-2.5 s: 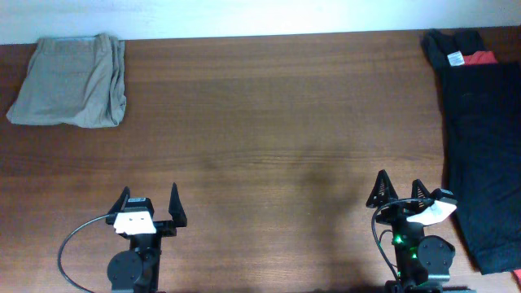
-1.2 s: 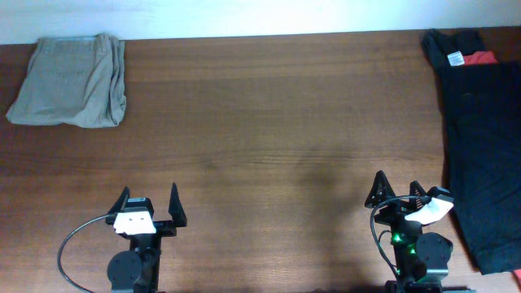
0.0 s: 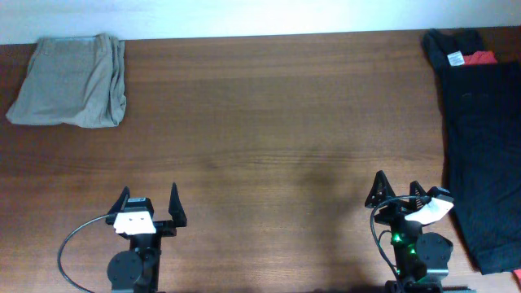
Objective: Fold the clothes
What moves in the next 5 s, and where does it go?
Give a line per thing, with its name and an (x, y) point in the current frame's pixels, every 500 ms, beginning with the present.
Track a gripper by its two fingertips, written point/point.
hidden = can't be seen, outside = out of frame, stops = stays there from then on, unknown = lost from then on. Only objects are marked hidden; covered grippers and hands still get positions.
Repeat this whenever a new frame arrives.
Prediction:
black shorts: (493, 163) (493, 163) (493, 163) (493, 163) (493, 163) (493, 163) (493, 163) (494, 161) (497, 158) (499, 155) (430, 132)
robot's right gripper: (380, 172)/(412, 182) (360, 176)/(383, 177) (354, 179)/(380, 168) (385, 128)/(427, 126) (391, 90)/(431, 101) (441, 83)/(484, 94) (440, 101)/(480, 102) (442, 107)/(472, 107) (458, 107)/(459, 107) (486, 86)/(486, 86) (366, 54)/(367, 54)

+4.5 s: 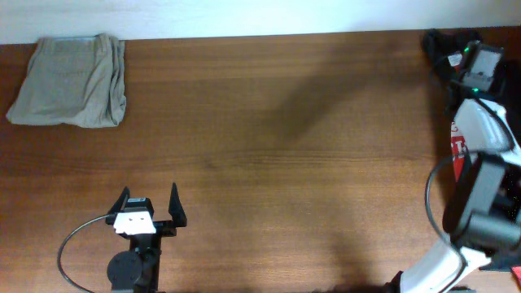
black shorts: (499, 155) (430, 132) (313, 143) (275, 160) (275, 160) (275, 160) (271, 159) (270, 159) (270, 159) (285, 156) (289, 155)
robot's left gripper: (129, 188)/(173, 184) (129, 188)/(173, 184) (129, 188)/(173, 184) (129, 188)/(173, 184) (129, 188)/(173, 184) (129, 188)/(173, 184) (129, 188)/(173, 184) (129, 188)/(173, 184) (129, 188)/(173, 184) (135, 186)/(179, 185) (155, 164)/(200, 179)
robot's right gripper: (486, 86)/(486, 86) (366, 54)/(367, 54) (213, 138)/(213, 138) (283, 104)/(322, 102) (354, 149)/(390, 161) (342, 166)/(370, 175) (336, 169)/(366, 178) (340, 164)/(374, 173) (349, 162)/(349, 162) (355, 146)/(383, 153) (367, 103)/(404, 120)

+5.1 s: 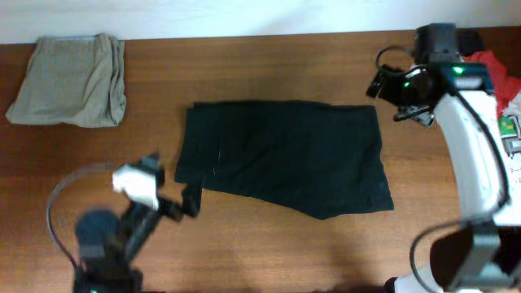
black shorts: (289, 155) (289, 155) (289, 155) (289, 155) (285, 155) (257, 152) (229, 147) (251, 151) (256, 151) stops
robot's left gripper: (160, 150)/(203, 166) (200, 120)/(230, 122) (170, 133)/(202, 129) (183, 151)/(211, 146) (202, 154)/(202, 154) (154, 146)/(154, 146) (159, 113)/(160, 113) (222, 111)/(222, 111) (261, 120)/(261, 120) (277, 137)/(278, 138) (272, 101)/(304, 108)
robot's right gripper: (374, 87)/(410, 107) (387, 85)/(424, 107) (400, 89)/(440, 111) stops

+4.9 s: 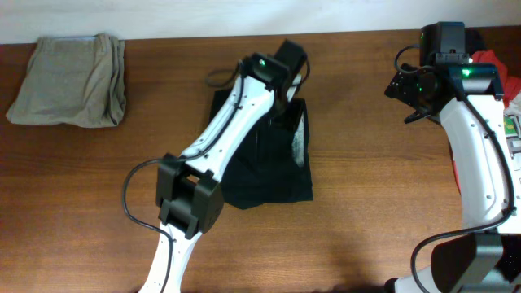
black shorts: (260, 150) (260, 150) (260, 150) (260, 150) (261, 151) (261, 151) (261, 151) (261, 151) (261, 151) (257, 140) (178, 83)
robot's left gripper: (272, 115)/(298, 121) (277, 115)/(284, 117) (295, 160)/(296, 161) (307, 163)/(308, 163) (273, 89)/(276, 89) (303, 114)/(306, 114) (259, 83)/(289, 87) (191, 116)/(224, 114) (214, 144)/(239, 142) (234, 137)/(234, 137) (155, 71)/(155, 71)

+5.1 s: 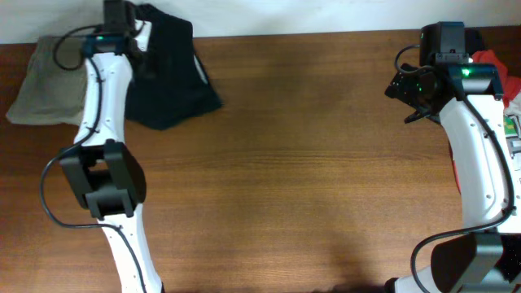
black shorts: (163, 72) (117, 66) (100, 63) (94, 66) (92, 70) (90, 73) (88, 74) stops
robot's left gripper: (141, 66)/(141, 66) (81, 62)/(81, 62) (71, 53)/(71, 53) (57, 61)/(57, 61) (30, 67)/(56, 65) (51, 72)/(58, 71) (60, 106)/(62, 105) (51, 115)/(62, 111) (59, 63)/(92, 41) (82, 90)/(111, 63) (97, 111)/(134, 89)

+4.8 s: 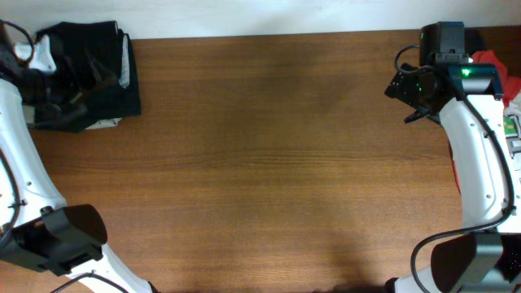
robot's left gripper: (88, 108)/(117, 79) (136, 107)/(184, 103) (117, 173)/(165, 167) (116, 188)/(161, 178) (110, 194)/(153, 182) stops
robot's right gripper: (401, 89)/(441, 111) (401, 89)/(441, 111) (401, 89)/(441, 111) (401, 89)/(441, 111) (401, 89)/(441, 111) (401, 89)/(441, 111) (407, 85)/(447, 109) (474, 95)/outside (437, 137)/(476, 164) (397, 162)/(427, 177) (396, 167)/(428, 180)

